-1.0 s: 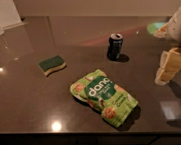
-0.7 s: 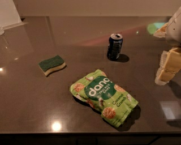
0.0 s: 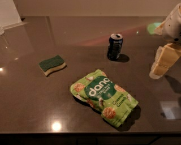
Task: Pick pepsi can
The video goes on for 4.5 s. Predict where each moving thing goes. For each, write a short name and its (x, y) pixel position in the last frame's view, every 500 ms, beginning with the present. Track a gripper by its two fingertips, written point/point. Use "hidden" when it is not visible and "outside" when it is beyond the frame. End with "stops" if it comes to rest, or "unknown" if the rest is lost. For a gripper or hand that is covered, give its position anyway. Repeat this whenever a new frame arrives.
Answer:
blue Pepsi can: (115, 47) (115, 47) (115, 47) (115, 47) (115, 47) (115, 46) (114, 44) (113, 41) (113, 35) (112, 26)
robot gripper: (153, 76)/(155, 32) (145, 67)/(152, 29) (134, 60)/(144, 29) (125, 56)/(135, 31) (118, 54)/(127, 32) (112, 51)/(119, 35) (112, 48)/(116, 37) (111, 44)/(115, 34) (111, 38)/(116, 28) (109, 29)/(115, 18)

